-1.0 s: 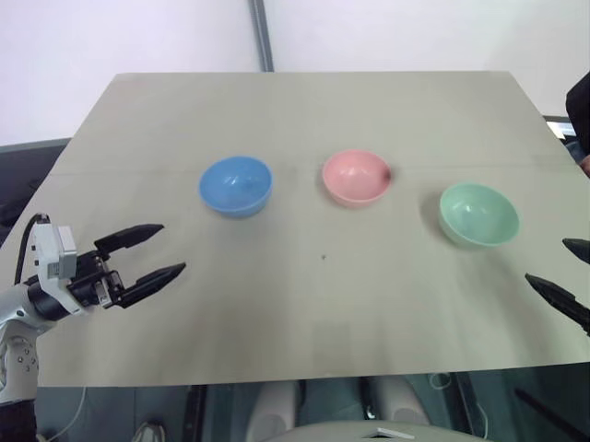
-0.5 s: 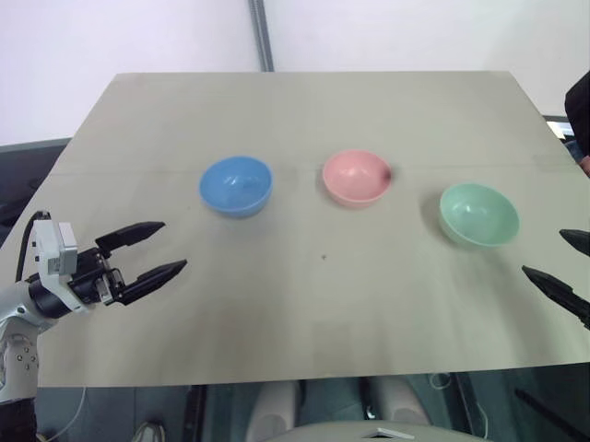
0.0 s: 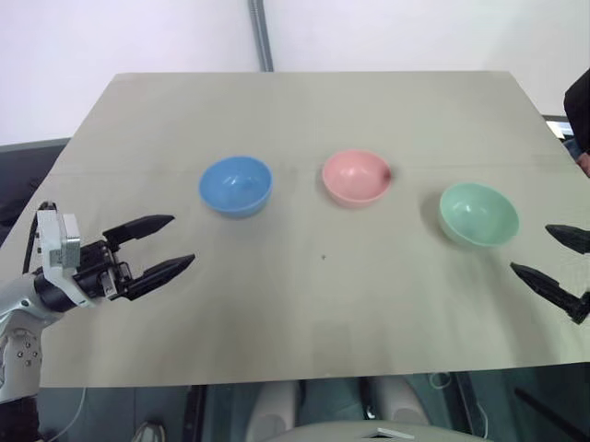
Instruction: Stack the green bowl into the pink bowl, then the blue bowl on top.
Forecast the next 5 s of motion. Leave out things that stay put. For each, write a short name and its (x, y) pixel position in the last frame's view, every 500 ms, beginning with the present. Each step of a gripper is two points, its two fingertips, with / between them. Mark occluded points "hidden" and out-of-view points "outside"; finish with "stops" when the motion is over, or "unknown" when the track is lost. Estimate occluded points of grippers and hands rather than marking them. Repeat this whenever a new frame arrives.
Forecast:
pink bowl: (358, 178) (358, 178) (358, 176) (349, 184) (319, 216) (315, 239) (315, 246) (315, 254) stops
green bowl: (479, 215) (479, 215) (479, 215) (479, 215) (479, 215) (479, 215) (479, 215) (479, 215) (478, 214) (413, 193) (348, 224)
left gripper: (174, 217)/(195, 256) (218, 211)/(234, 254) (216, 223)/(235, 267) (206, 234)/(225, 280) (192, 243)/(209, 289) (193, 240)/(207, 288) (203, 232)/(217, 281) (213, 224)/(227, 274) (224, 232)/(230, 287) (220, 236)/(226, 291) (215, 236)/(224, 288)
right gripper: (545, 227)/(511, 264) (409, 175)/(387, 221) (378, 180)/(364, 214) (349, 213)/(343, 223) (325, 251)/(324, 261) (343, 257)/(341, 269) (398, 224)/(388, 242) (454, 192)/(435, 216) (462, 218)/(442, 236) (405, 219)/(388, 232) (351, 253)/(343, 269)

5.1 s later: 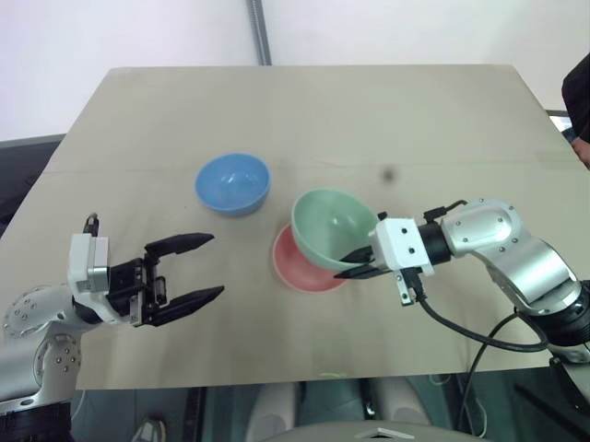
green bowl: (336, 230) (319, 250) (319, 250) (319, 250) (319, 250) (319, 250) (318, 249) (317, 249) (316, 249) (316, 249) (321, 247)
blue bowl: (234, 185) (234, 185) (234, 185) (234, 185) (233, 181) (232, 164) (269, 185) (305, 206) (315, 227) (315, 241) (320, 240)
left gripper: (214, 236)/(224, 287) (207, 232)/(223, 282) (201, 209)/(216, 255) (200, 188)/(211, 234) (209, 183)/(212, 211) (224, 201)/(227, 205) (246, 216)/(247, 221) (269, 231)/(267, 236) (276, 237)/(265, 249) (284, 220)/(260, 247) (231, 234)/(228, 264)
right gripper: (340, 260)/(334, 276) (312, 238)/(322, 288) (348, 210)/(346, 261) (381, 198)/(369, 244) (402, 192)/(384, 235) (404, 194)/(384, 237) (411, 199)/(391, 242) (418, 204)/(397, 247) (426, 216)/(407, 263) (431, 218)/(415, 270) (448, 232)/(430, 278)

